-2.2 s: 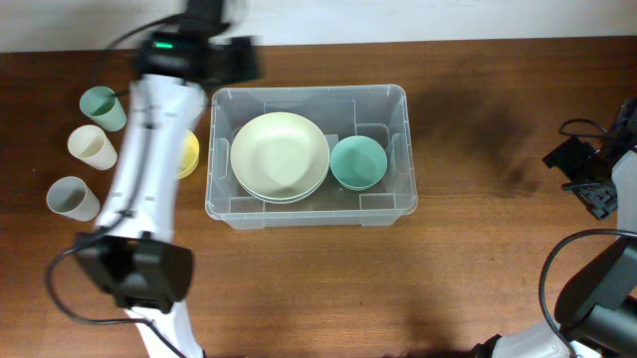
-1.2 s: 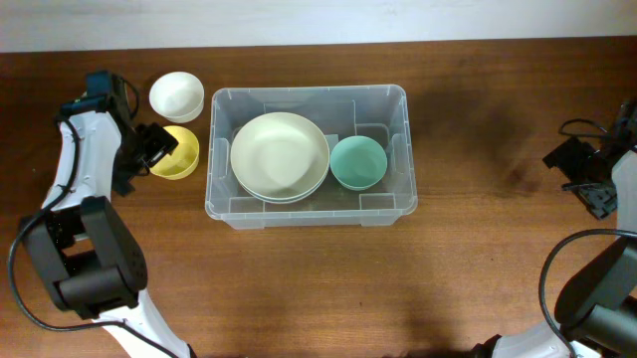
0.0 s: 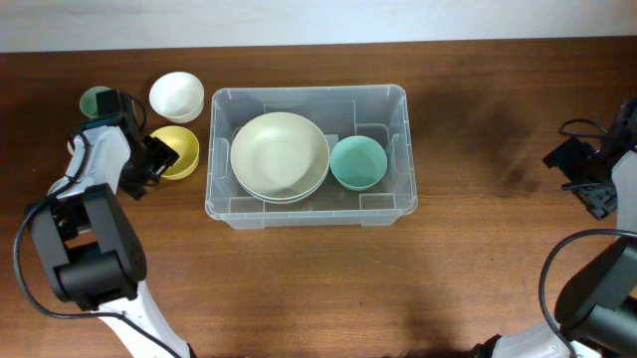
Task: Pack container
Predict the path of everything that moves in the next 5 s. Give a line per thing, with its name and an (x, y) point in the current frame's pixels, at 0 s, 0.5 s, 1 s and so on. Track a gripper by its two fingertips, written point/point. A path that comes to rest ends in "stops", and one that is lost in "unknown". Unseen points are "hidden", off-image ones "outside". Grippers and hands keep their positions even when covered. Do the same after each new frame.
yellow bowl: (170, 153) (174, 158) (179, 164) (185, 105) (274, 96) (336, 122) (349, 142) (359, 158) stops
robot's left gripper: (146, 191)/(170, 166) (157, 183)/(162, 178) (162, 185)/(162, 185) (124, 113)/(124, 113) (273, 102)/(273, 102) (331, 133)/(331, 133) (330, 148)/(332, 148) (329, 149)/(338, 148) (300, 110)/(346, 111) (148, 76)/(194, 50) (157, 111)/(191, 80)

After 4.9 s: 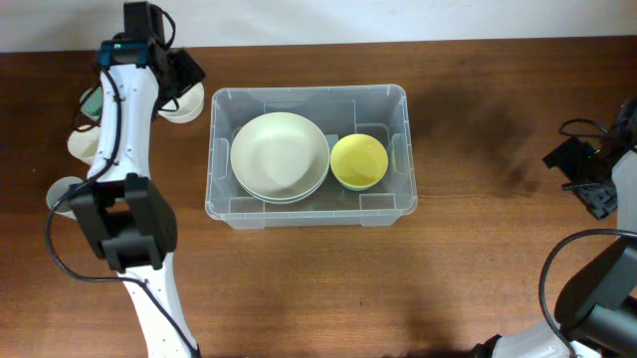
white bowl: (177, 97) (177, 97) (177, 97) (177, 97) (181, 101) (184, 106) (180, 84) (171, 22) (269, 55) (342, 107) (351, 135)
robot's left gripper: (156, 108)/(192, 79) (155, 123)/(180, 86) (158, 137)/(181, 101) (162, 147)/(185, 113) (164, 156)/(185, 121) (171, 137)/(176, 128) (174, 126)/(174, 126) (159, 39)/(159, 39) (270, 77)/(270, 77) (324, 113)/(324, 113) (323, 136)/(323, 136)

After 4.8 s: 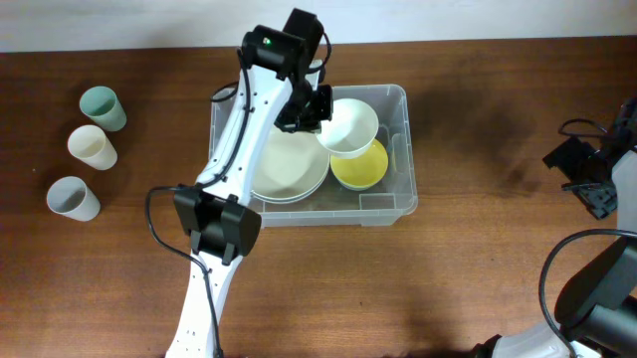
white bowl: (347, 128) (357, 144) (360, 156) stops
cream cup: (92, 147) (92, 147) (92, 147) (92, 147) (92, 147) (92, 147) (92, 147) (92, 147) (93, 150) (99, 157) (150, 132)
robot's left gripper: (320, 131)/(320, 131) (337, 145)/(337, 145) (324, 149)/(344, 148) (304, 108)/(349, 106) (134, 75)/(183, 50) (85, 136)/(130, 108) (78, 140)/(126, 123) (94, 157)/(141, 145) (107, 150)/(127, 145) (119, 153)/(120, 153) (170, 127)/(170, 127)

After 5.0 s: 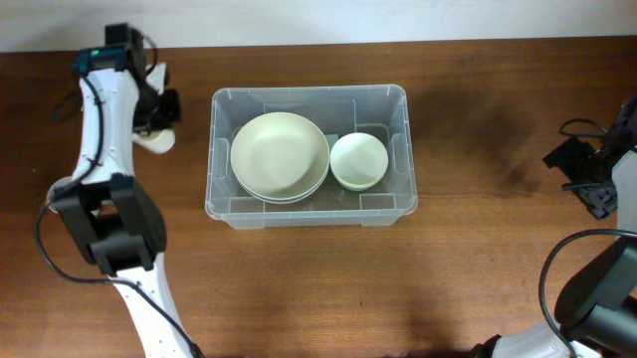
cream cup: (150, 132) hidden hidden hidden (341, 175) (345, 169) (348, 161) (345, 145) (344, 139) stops
robot's left gripper: (170, 127)/(170, 127) (228, 75)/(228, 76) (349, 133)/(350, 133) (359, 169)/(359, 169) (357, 182)/(357, 182) (365, 172)/(365, 173) (366, 169)/(367, 169) (370, 148)/(371, 148) (373, 138)/(374, 138) (373, 145)/(373, 145) (375, 145)/(376, 146)

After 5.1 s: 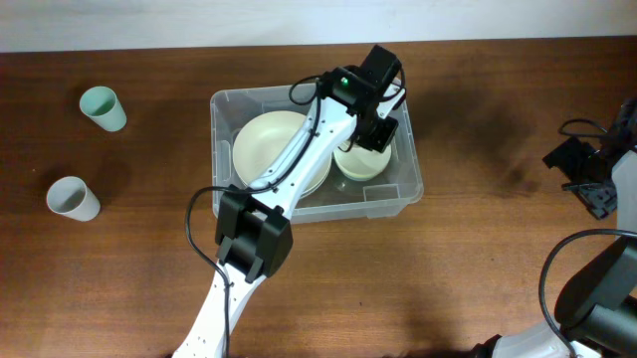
yellow bowl: (362, 152) (358, 137) (358, 136) (358, 136) hidden hidden hidden hidden hidden hidden (359, 129)
white bowl: (362, 150) (358, 135) (358, 134) (358, 134) hidden hidden hidden hidden hidden hidden (359, 127)
teal bowl: (362, 154) (358, 139) (358, 139) (358, 139) hidden hidden hidden hidden hidden hidden hidden
cream cup: (348, 140) (340, 127) hidden hidden (351, 166) (351, 168) (350, 169) (351, 171) (352, 173) (355, 173) (359, 173)
robot's left gripper: (376, 142)/(376, 142) (365, 126)/(365, 126) (374, 109)/(375, 109) (383, 141)/(384, 141) (369, 168)/(369, 168) (369, 170)/(369, 170) (368, 175)/(369, 175) (364, 169)/(367, 170) (360, 167)/(370, 172) (352, 132)/(394, 155) (235, 71)/(290, 72)

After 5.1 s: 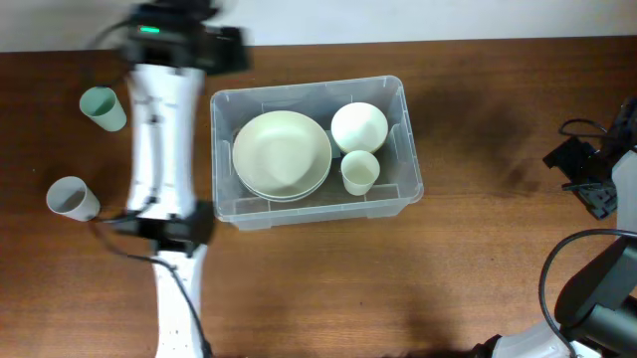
grey cup: (73, 199) (73, 199) (73, 199) (73, 199) (76, 194) (79, 192) (61, 157) hidden hidden (360, 152) (359, 168)
robot's left gripper: (187, 70)/(242, 60) (89, 124)/(136, 97) (58, 170)/(102, 140) (77, 193)/(119, 164) (94, 185)/(109, 175) (97, 179)/(97, 179) (89, 168)/(89, 168) (176, 58)/(176, 58) (368, 134)/(368, 134) (375, 159)/(376, 159) (354, 154)/(390, 169)

